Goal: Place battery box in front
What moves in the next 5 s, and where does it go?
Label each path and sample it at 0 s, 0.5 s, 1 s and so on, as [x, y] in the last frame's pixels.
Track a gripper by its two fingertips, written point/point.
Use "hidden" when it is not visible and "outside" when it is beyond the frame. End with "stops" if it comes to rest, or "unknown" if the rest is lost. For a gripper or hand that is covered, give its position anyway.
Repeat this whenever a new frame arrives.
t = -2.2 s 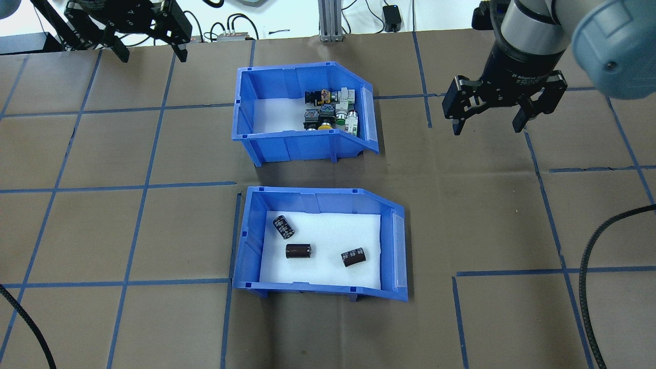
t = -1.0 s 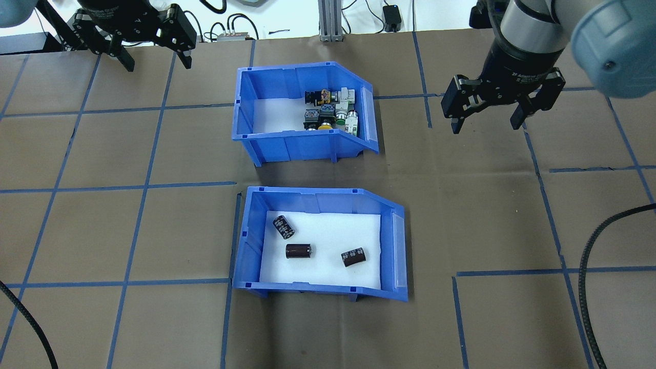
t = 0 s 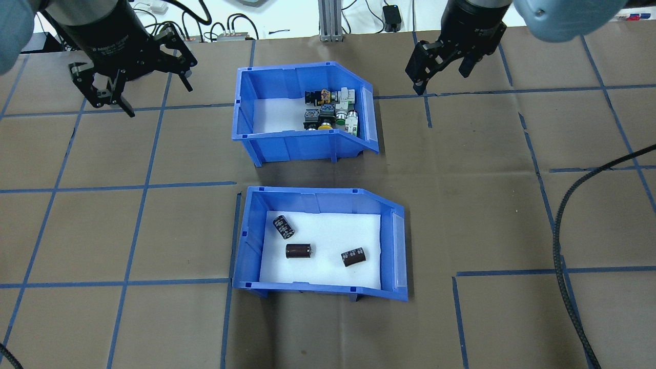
blue bin with black batteries: [321, 243] [321, 243] [321, 243] [321, 243] [321, 243] [321, 243] [321, 243] [321, 243] [321, 243] [323, 238] [317, 219]
blue bin with push buttons: [304, 114] [304, 114] [304, 114] [304, 114] [304, 114] [304, 114] [304, 112] [315, 99] [362, 77] [447, 83] [499, 105]
robot's left gripper: [134, 110]/[187, 87] [159, 200]/[195, 154] [205, 291]/[220, 234] [255, 327]/[261, 270] [292, 321]/[292, 269] [301, 321]/[301, 271] [292, 320]/[294, 271] [294, 323]/[295, 277] [298, 312]/[299, 280] [305, 288]/[305, 288] [316, 270]/[316, 270]
robot's right gripper: [419, 92]/[462, 76] [374, 80]/[401, 51] [321, 116]/[334, 82] [290, 147]/[296, 112] [284, 156]/[288, 121] [285, 154]/[288, 133] [288, 142]/[289, 141] [295, 127]/[295, 125] [344, 100]/[344, 99] [438, 102]/[438, 101] [508, 130]/[508, 128]

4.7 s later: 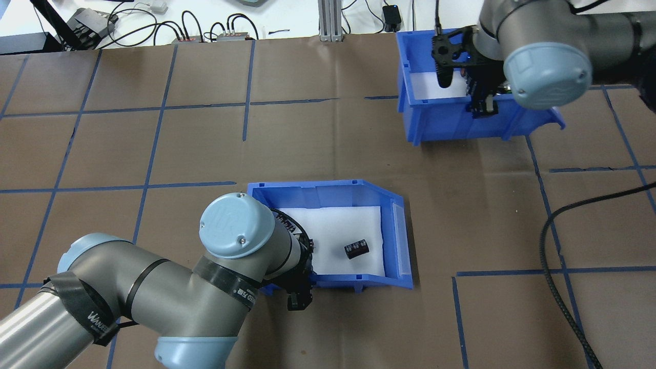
blue bin with black batteries: [324, 236] [314, 211] [287, 182] [267, 138] [304, 112] [341, 100] [361, 99] [363, 105] stops
blue bin with push buttons: [478, 87] [510, 113] [520, 141] [516, 170] [479, 187] [441, 210] [407, 228] [381, 238] [372, 240] stops
robot's left gripper: [312, 283]/[312, 283] [310, 262]/[310, 262] [269, 230]/[269, 230] [252, 178]/[252, 178] [283, 139]/[283, 139] [329, 129]/[329, 127] [350, 137]/[351, 113] [353, 134]/[352, 98] [331, 113]/[334, 77] [269, 100]/[284, 62] [204, 99]/[242, 67]
robot's right gripper: [469, 111]/[469, 109] [521, 140]/[521, 138] [532, 176]/[532, 174] [526, 208]/[526, 206] [489, 226]/[489, 224] [439, 253]/[439, 251] [399, 274]/[399, 272] [362, 286]/[362, 284] [356, 304]/[354, 273] [356, 310]/[354, 262] [373, 297]/[374, 247]

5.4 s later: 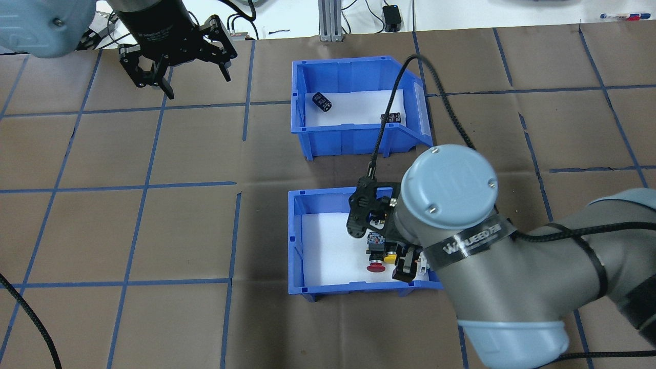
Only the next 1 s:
robot's left gripper: [175, 94]/[226, 77] [157, 87]/[210, 87] [153, 96]/[206, 99]
robot's right gripper: [400, 265]/[411, 216] [436, 198]/[471, 163] [449, 132]/[502, 125]

